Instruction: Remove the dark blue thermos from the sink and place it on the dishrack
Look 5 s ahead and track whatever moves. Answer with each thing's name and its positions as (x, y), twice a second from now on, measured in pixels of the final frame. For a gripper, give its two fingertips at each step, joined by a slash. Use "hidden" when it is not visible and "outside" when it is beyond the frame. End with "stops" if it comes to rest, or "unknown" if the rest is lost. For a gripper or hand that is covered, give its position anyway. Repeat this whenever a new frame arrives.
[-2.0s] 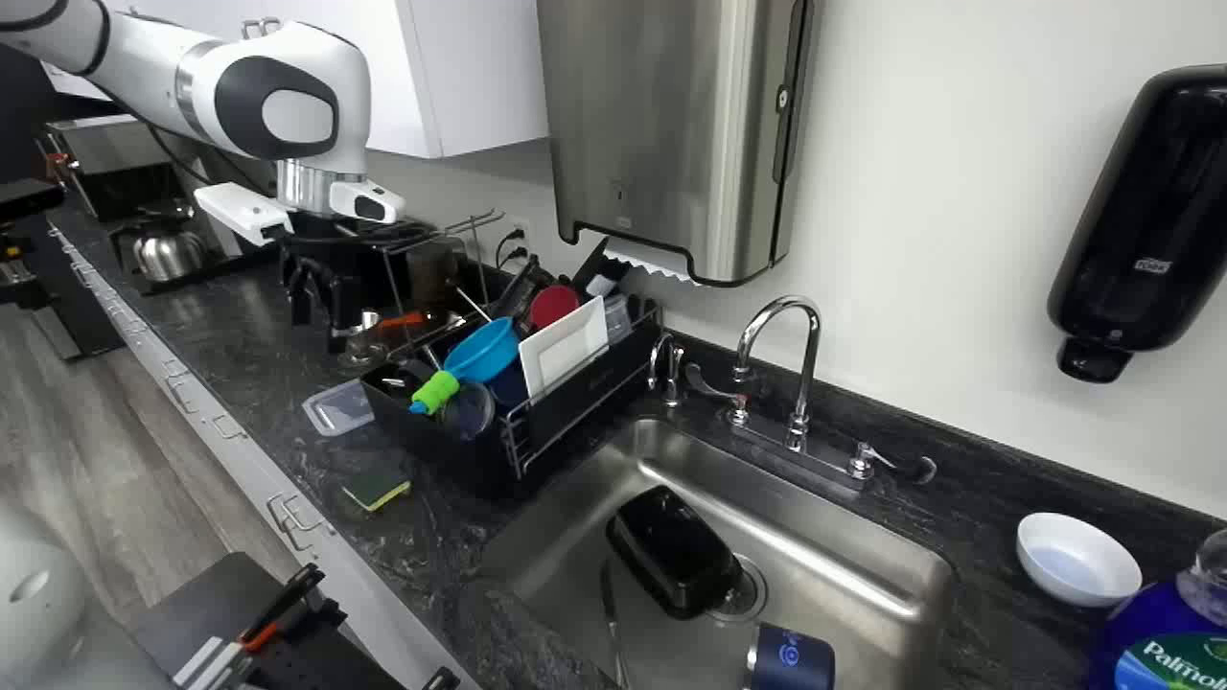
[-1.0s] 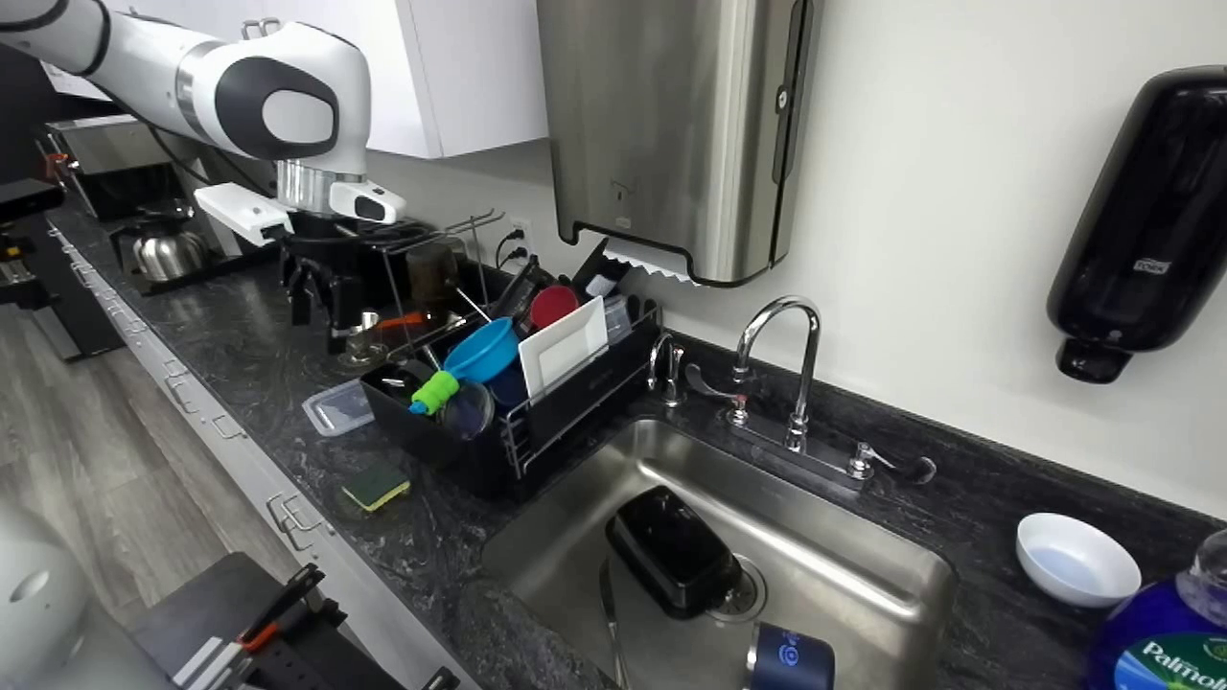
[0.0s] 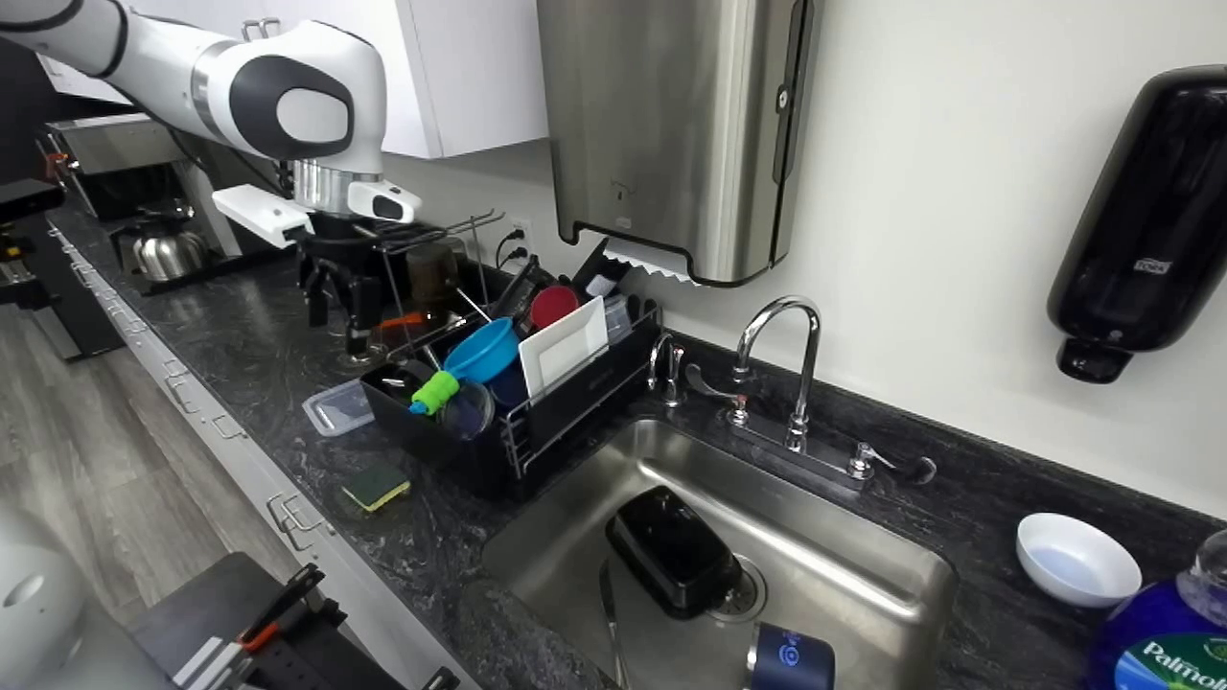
gripper: (358, 351)/(322, 326) (425, 354)/(381, 331) (485, 372)/(436, 351) (544, 410)/(490, 391) (617, 465)/(557, 448) (684, 507)/(619, 500) (721, 535)/(655, 533) (721, 532)/(656, 530) (721, 532)/(656, 530) (720, 533)/(654, 532) (724, 546)/(659, 549)

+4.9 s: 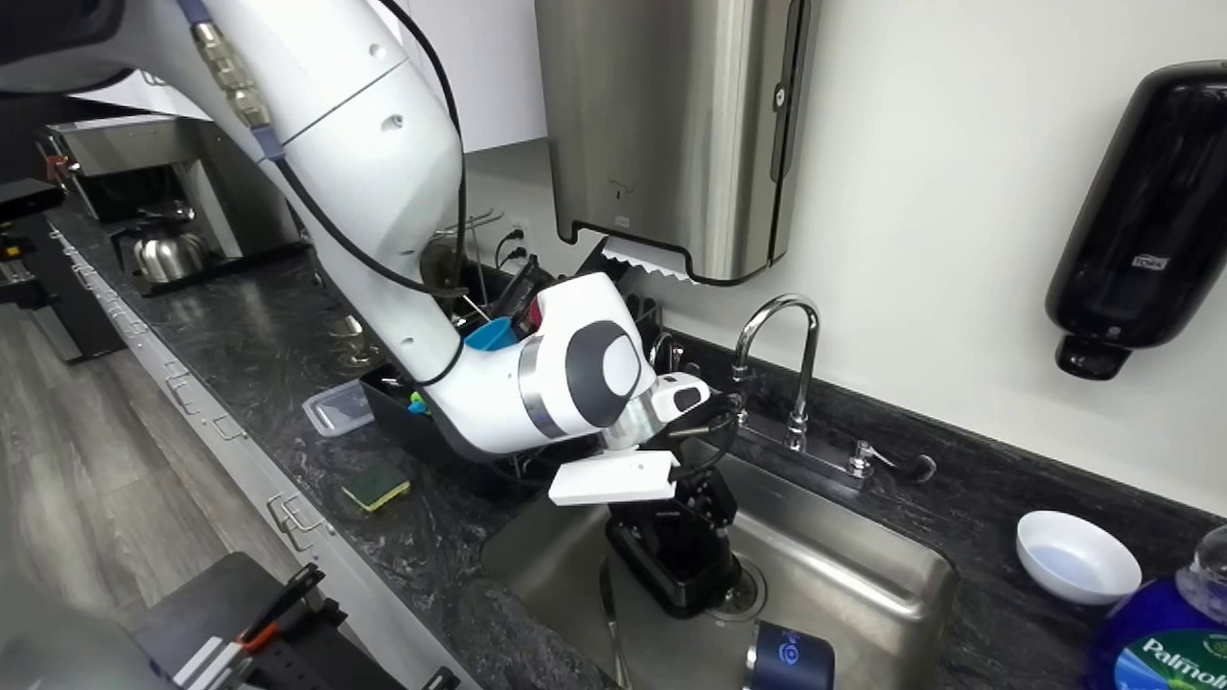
gripper: (721, 544)/(657, 546) (737, 558)/(673, 566) (744, 598)/(681, 606) (753, 630)/(692, 639) (763, 638)/(706, 650) (769, 636)/(714, 649) (778, 634)/(725, 649) (790, 630)/(738, 649) (798, 647)/(749, 667) (800, 656)/(763, 670) (806, 650)/(794, 655)

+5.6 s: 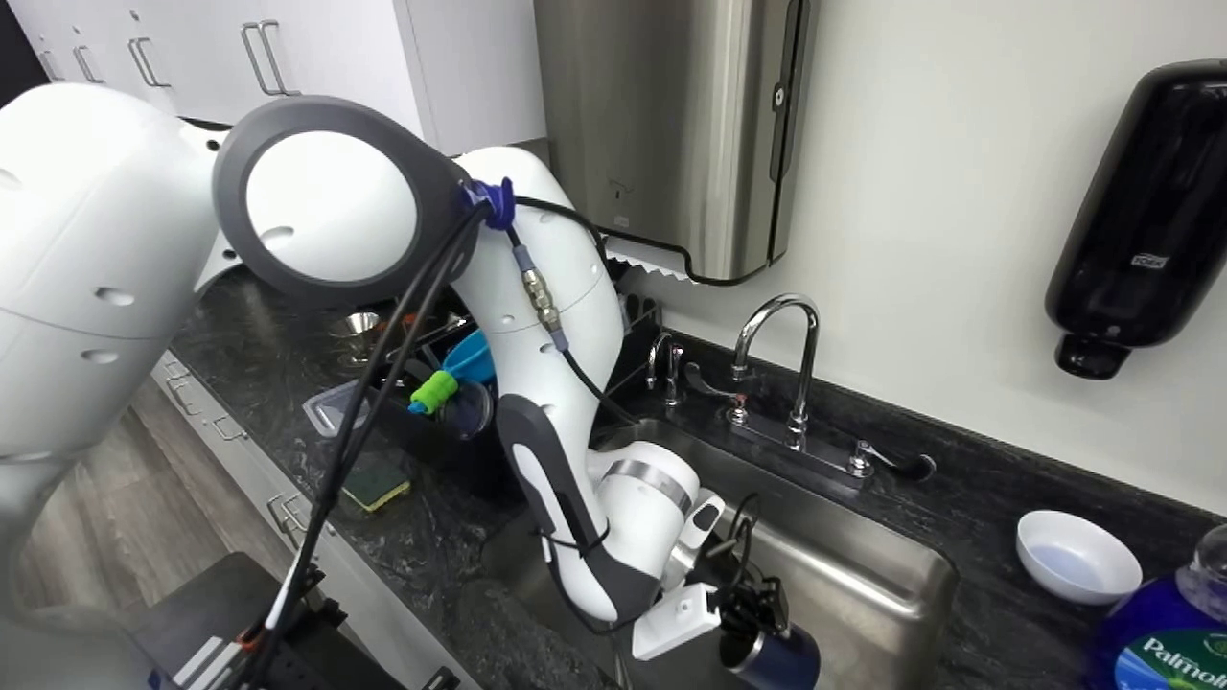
dark blue thermos: (771, 655) (738, 646) (732, 631) (736, 604) (727, 583) (712, 564) (679, 546) (645, 529) (615, 495) (585, 457) (547, 424)
gripper: (792, 642)/(789, 644) (763, 636)/(759, 637) (763, 635)/(758, 635) (769, 611)/(764, 609) (760, 597)/(756, 595) (749, 581)/(745, 579) (724, 567)/(720, 564) (684, 559)/(679, 556) (654, 539)/(649, 536) (620, 487)/(615, 484) (589, 460)/(585, 457)

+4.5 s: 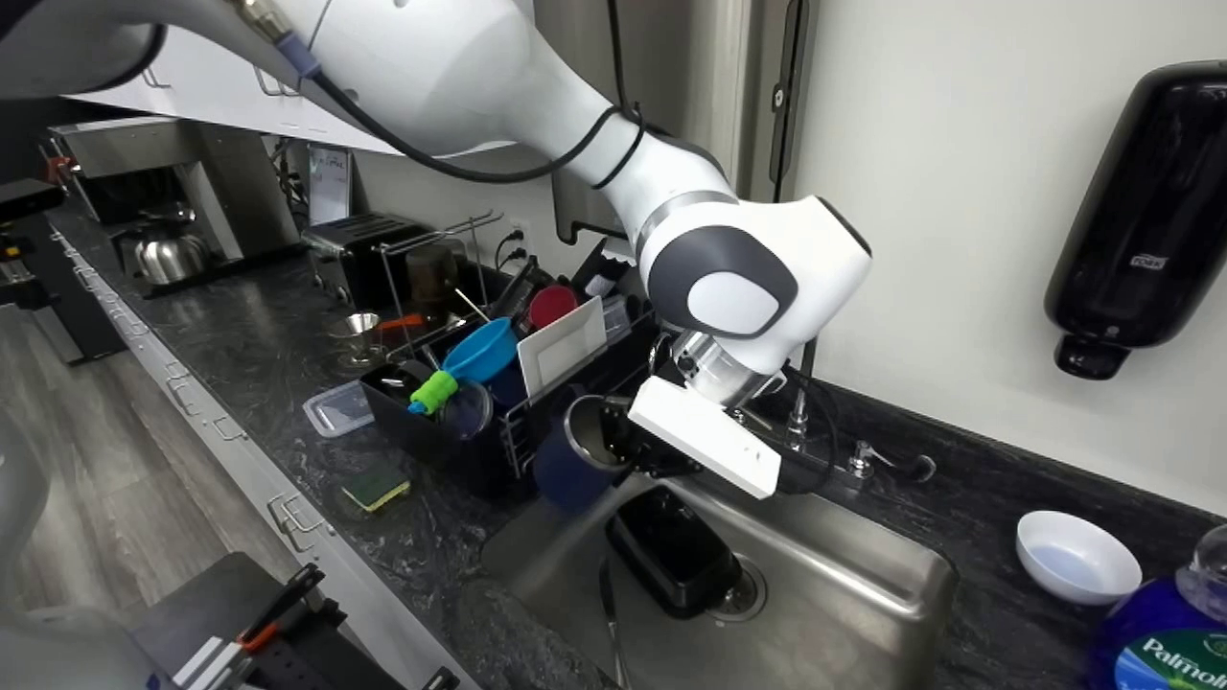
dark blue thermos: (583, 454) (544, 423) (505, 400) (493, 386) (493, 385) (465, 378) (418, 365) (369, 355) (327, 340) (322, 312) (331, 298)
gripper: (618, 484)/(613, 481) (586, 458)/(582, 456) (546, 431)/(541, 428) (535, 421)/(531, 418) (535, 422)/(531, 419) (535, 423)/(531, 419) (484, 420)/(479, 417) (409, 385)/(404, 382) (367, 379)/(362, 376) (364, 346)/(360, 343) (368, 335)/(364, 332)

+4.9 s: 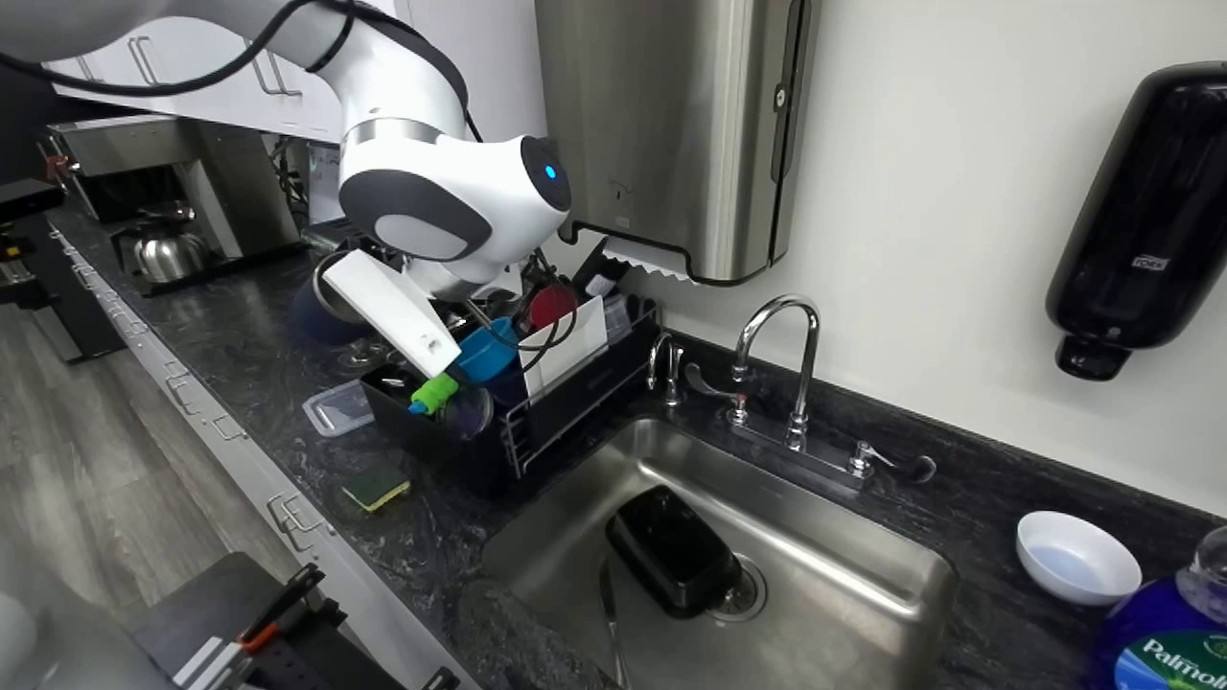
dark blue thermos: (335, 299) (317, 295) (305, 291) (306, 290) (308, 288) (312, 289) (319, 291) (325, 293) (342, 296) (354, 297) (358, 296)
gripper: (371, 336)/(367, 333) (348, 333)/(344, 330) (336, 331)/(332, 327) (336, 331)/(333, 327) (339, 330)/(336, 326) (341, 326)/(337, 323) (333, 331)/(329, 328) (349, 329)/(345, 326) (383, 327)/(379, 324) stops

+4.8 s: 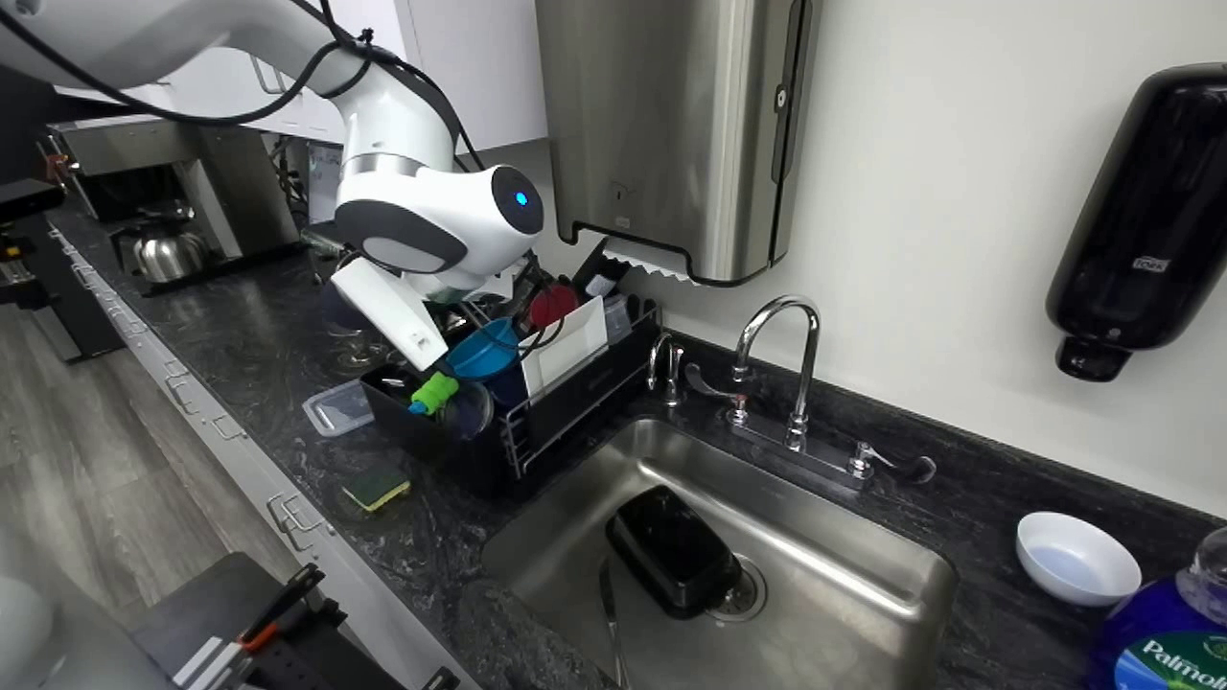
gripper: (387, 324)/(383, 321) (392, 327)/(389, 324) (399, 324)/(396, 321) (397, 326)/(394, 322) (393, 327)/(390, 324) (395, 332)/(384, 320) (403, 342)/(370, 304) (406, 345)/(364, 297) (410, 347)/(368, 298) (427, 344)/(386, 295) (441, 347)/(400, 297)

